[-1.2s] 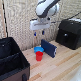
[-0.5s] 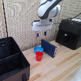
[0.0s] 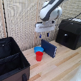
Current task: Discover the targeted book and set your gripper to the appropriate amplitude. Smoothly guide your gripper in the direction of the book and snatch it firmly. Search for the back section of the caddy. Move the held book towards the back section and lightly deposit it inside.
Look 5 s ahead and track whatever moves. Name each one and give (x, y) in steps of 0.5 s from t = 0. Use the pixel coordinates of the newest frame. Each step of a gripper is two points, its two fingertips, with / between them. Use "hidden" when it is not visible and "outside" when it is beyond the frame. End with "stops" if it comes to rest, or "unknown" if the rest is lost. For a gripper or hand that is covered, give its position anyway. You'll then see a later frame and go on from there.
dark blue book: (49, 48) (49, 48) (49, 48) (49, 48) (48, 48) (48, 49) (50, 46) (52, 39) (52, 35) (52, 31) (52, 27)
gripper: (48, 36)/(41, 37) (49, 38)/(43, 39) (50, 41)/(44, 42) (50, 44)/(44, 45) (47, 45)/(43, 46) (46, 45)/(45, 46) (51, 42)/(49, 42) (53, 35)/(51, 35) (54, 31)/(52, 31) (55, 28)/(54, 28) (57, 24)/(56, 24)

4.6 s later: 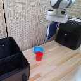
dark blue book: (52, 30) (52, 26) (51, 21) (43, 21) (34, 22) (25, 24) (17, 26) (11, 26) (5, 26) (2, 30) (1, 38)
gripper: (56, 27)/(54, 27) (58, 23)/(56, 23) (56, 19)/(55, 18) (48, 20)/(47, 19) (40, 20)/(39, 19) (32, 22)/(31, 21) (25, 24)/(24, 23) (19, 24)/(17, 22) (12, 23)/(11, 21) (8, 28)/(7, 27) (6, 37)/(6, 36)

